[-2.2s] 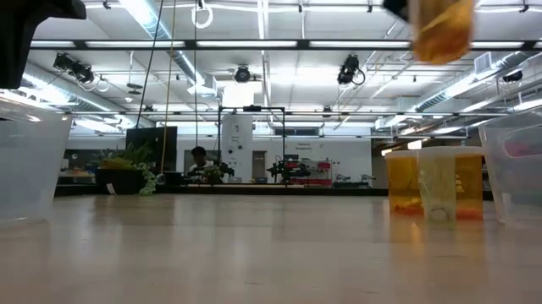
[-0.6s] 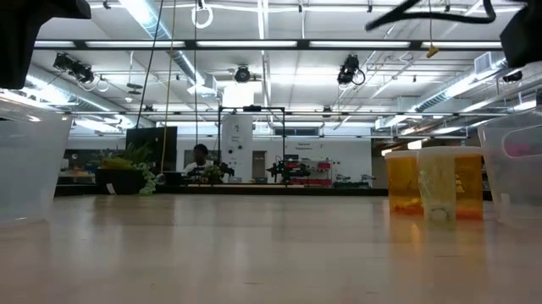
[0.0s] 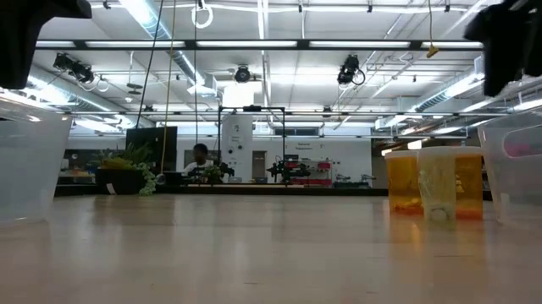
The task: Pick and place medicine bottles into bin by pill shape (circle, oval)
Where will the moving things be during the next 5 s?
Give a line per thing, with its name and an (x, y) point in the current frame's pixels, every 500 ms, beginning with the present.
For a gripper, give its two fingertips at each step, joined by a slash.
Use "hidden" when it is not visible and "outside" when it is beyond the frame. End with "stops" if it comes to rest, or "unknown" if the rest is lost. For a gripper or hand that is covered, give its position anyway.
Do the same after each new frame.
amber pill bottle: (406, 182) (406, 182) (406, 182) (406, 182) (406, 182) (402, 139) hidden hidden hidden (540, 176) (539, 178)
robot's left gripper: (16, 91)/(12, 91) (16, 91)/(12, 90) (20, 91)/(15, 91) (20, 91)/(17, 91) (13, 89)/(10, 89) (12, 88)/(7, 88) (15, 88)/(11, 88) (17, 88)/(14, 88) (18, 88)/(16, 88) (26, 89)/(23, 89) (29, 89)/(25, 89)
robot's right gripper: (527, 77)/(489, 97) (420, 101)/(412, 114) (402, 140)/(398, 145) (407, 159)/(401, 160) (407, 159)/(403, 161) (401, 128)/(396, 135) outside/(450, 32) outside outside outside outside

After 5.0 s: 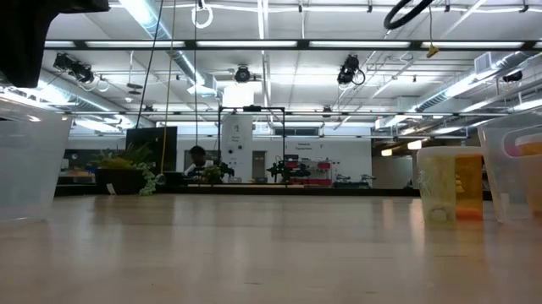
amber pill bottle: (459, 184) (459, 184) (459, 184) (459, 184) (459, 184) (459, 184) (459, 184) (459, 184) (459, 184) (450, 177) (458, 119)
clear plastic bin: (517, 167) (517, 167) (517, 167) (517, 167) (517, 167) (517, 167) (517, 167) (517, 167) (525, 168) (531, 169) (531, 169)
robot's left gripper: (29, 89)/(25, 89) (30, 89)/(26, 89) (31, 89)/(26, 89) (32, 89)/(27, 89) (42, 89)/(38, 89) (43, 89)/(39, 89) (44, 89)/(41, 89) (49, 90)/(47, 90) stops
robot's right gripper: outside outside outside outside (525, 82)/(518, 104) (444, 93)/(444, 111) (440, 110)/(433, 124) (442, 136)/(437, 149) (459, 176)/(449, 179) (461, 179)/(451, 181) (438, 125)/(430, 134)

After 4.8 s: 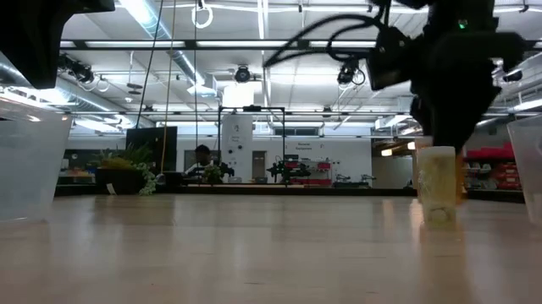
amber pill bottle: (440, 171) (485, 41) hidden hidden hidden hidden hidden hidden hidden hidden hidden
robot's left gripper: (49, 90)/(46, 90) (48, 90)/(46, 90) (43, 89)/(39, 89) (41, 88)/(36, 88) (41, 88)/(37, 88) (47, 88)/(44, 88) (160, 72)/(153, 74) (223, 76)/(218, 78) (285, 92)/(285, 92) (345, 130)/(353, 134) (393, 124)/(415, 120)
robot's right gripper: (442, 167)/(435, 170) (499, 13)/(474, 50) outside outside outside outside outside (528, 69)/(515, 84) (453, 97)/(438, 107) (470, 164)/(450, 170) (461, 170)/(438, 175)

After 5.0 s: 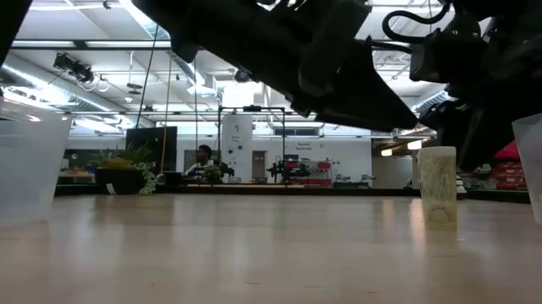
pale yellow pill bottle: (438, 185) (438, 185) (438, 185) (438, 185) (437, 185) (432, 186) (409, 198) (395, 205) (395, 205) (392, 205) (389, 205)
robot's left gripper: (393, 124)/(415, 120) (425, 132)/(459, 127) (432, 134)/(467, 126) (433, 156)/(475, 151) (437, 157)/(467, 153) (440, 153)/(455, 152) (417, 97)/(427, 92) (376, 146)/(386, 145) (397, 155)/(402, 152) (387, 202)/(385, 196) (384, 215)/(380, 219)
robot's right gripper: (461, 170)/(438, 175) (445, 138)/(430, 144) (442, 104)/(429, 115) (438, 105)/(426, 115) (436, 105)/(425, 115) (430, 105)/(420, 113) (430, 105)/(420, 114) (426, 100)/(416, 109) stops

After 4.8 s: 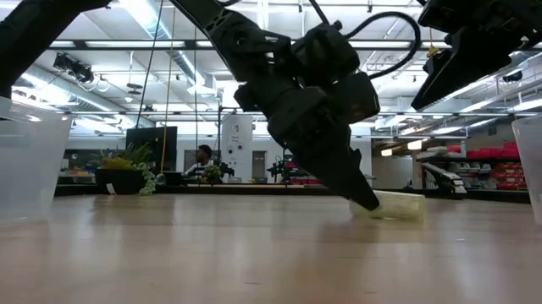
pale yellow pill bottle: (388, 205) (390, 205) (349, 175) (223, 116) (58, 32) hidden hidden hidden hidden hidden hidden
robot's left gripper: (380, 212)/(376, 207) (385, 217)/(383, 220) (351, 186)/(346, 184) (224, 134)/(210, 121) (53, 45)/(28, 13) outside outside outside outside outside outside
robot's right gripper: (425, 100)/(414, 107) (425, 99)/(414, 107) (429, 102)/(417, 110) (426, 81)/(415, 92) (427, 80)/(414, 90) (422, 74)/(410, 84) (419, 69)/(406, 80) (417, 67)/(404, 78) (416, 67)/(404, 78) stops

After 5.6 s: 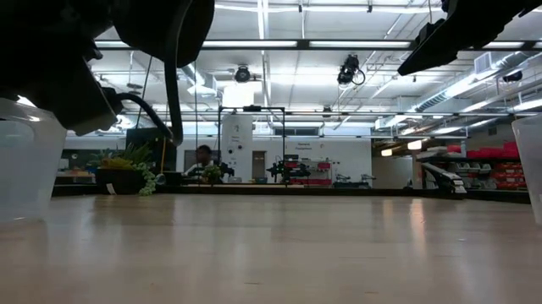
robot's left gripper: outside outside outside outside outside outside outside outside (140, 44)/(126, 36) (153, 33)/(152, 33) (145, 34)/(145, 34)
robot's right gripper: (413, 62)/(400, 73) (413, 62)/(400, 73) (413, 62)/(400, 73) (412, 61)/(400, 73) (413, 62)/(400, 73) (413, 62)/(400, 73) (412, 61)/(400, 73) (412, 61)/(400, 73) (412, 60)/(399, 71) (389, 8)/(371, 23) (356, 8)/(343, 21)

